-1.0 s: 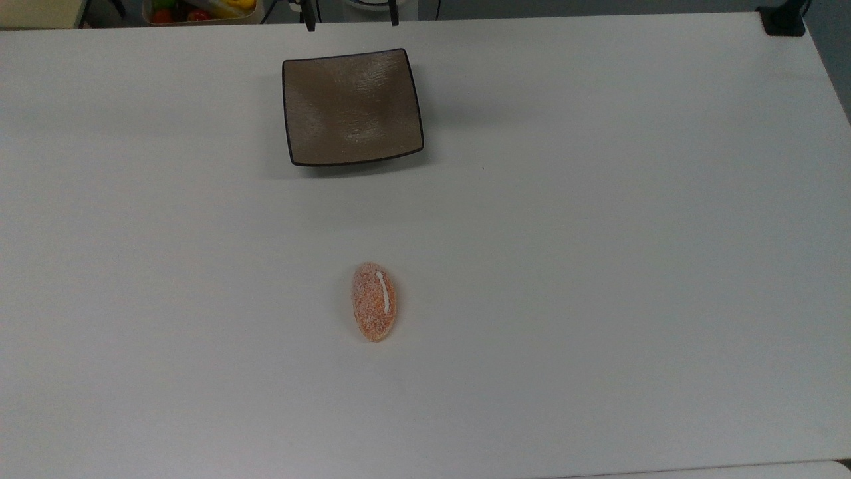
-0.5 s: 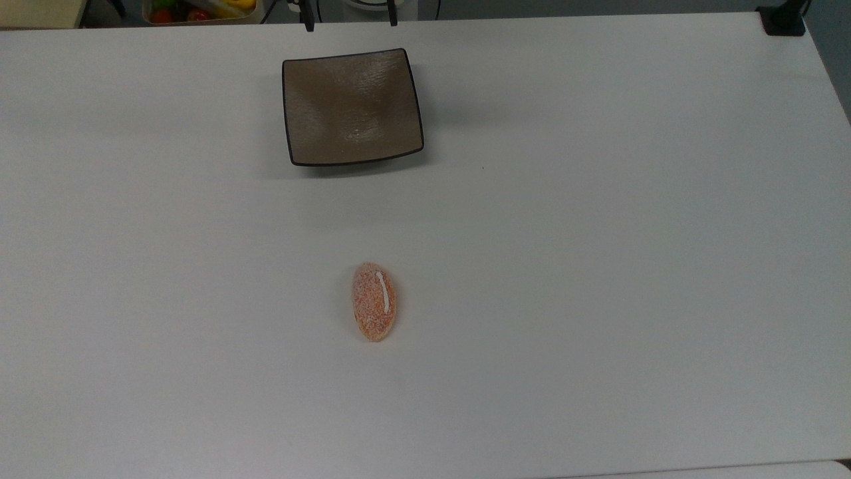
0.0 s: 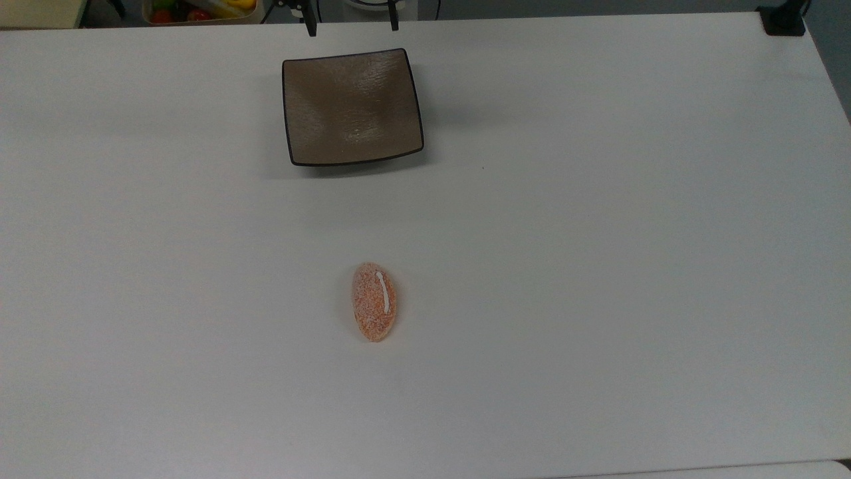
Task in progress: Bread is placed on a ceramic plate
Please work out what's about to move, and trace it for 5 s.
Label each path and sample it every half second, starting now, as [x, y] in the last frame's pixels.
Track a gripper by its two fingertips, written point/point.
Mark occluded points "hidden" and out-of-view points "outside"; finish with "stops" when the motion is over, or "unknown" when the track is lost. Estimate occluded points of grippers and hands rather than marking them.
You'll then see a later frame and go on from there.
gripper: [317, 33]/[391, 28] [320, 46]/[393, 39] [311, 72]/[386, 65] [288, 108]/[370, 103] [288, 188]/[370, 185] [312, 260]/[388, 257] [342, 286]/[411, 282] [341, 306]/[406, 302] [348, 308]/[409, 303] [357, 308]/[407, 304] [371, 310]/[392, 309]

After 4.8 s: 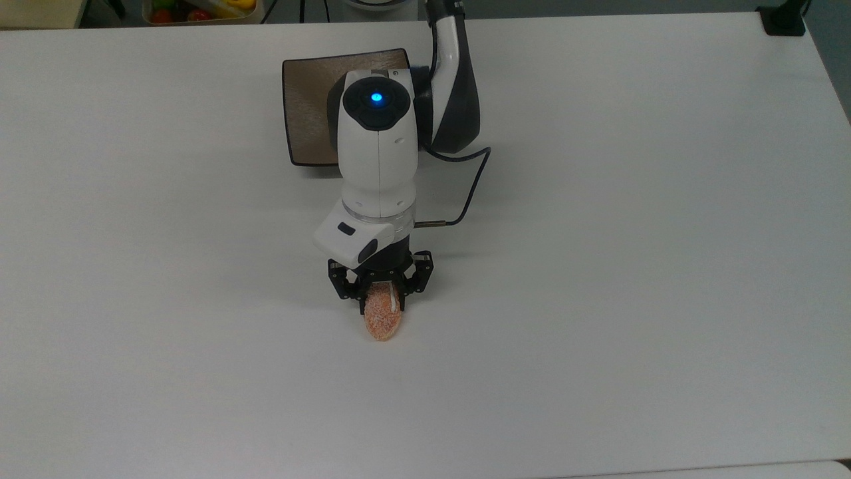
oval bread roll: [382, 302] [377, 271] [374, 233] [372, 123] [371, 52] [371, 43] [370, 79] [367, 105] [362, 110] stops
gripper: [364, 310]/[400, 307] [368, 308]/[389, 306] [363, 238]/[388, 237] [361, 130]/[388, 129] [358, 54]/[384, 51] [360, 44]/[384, 40] [361, 82]/[382, 79] [359, 111]/[379, 108] [347, 114]/[376, 111] [332, 111]/[384, 107] [323, 63]/[385, 57]

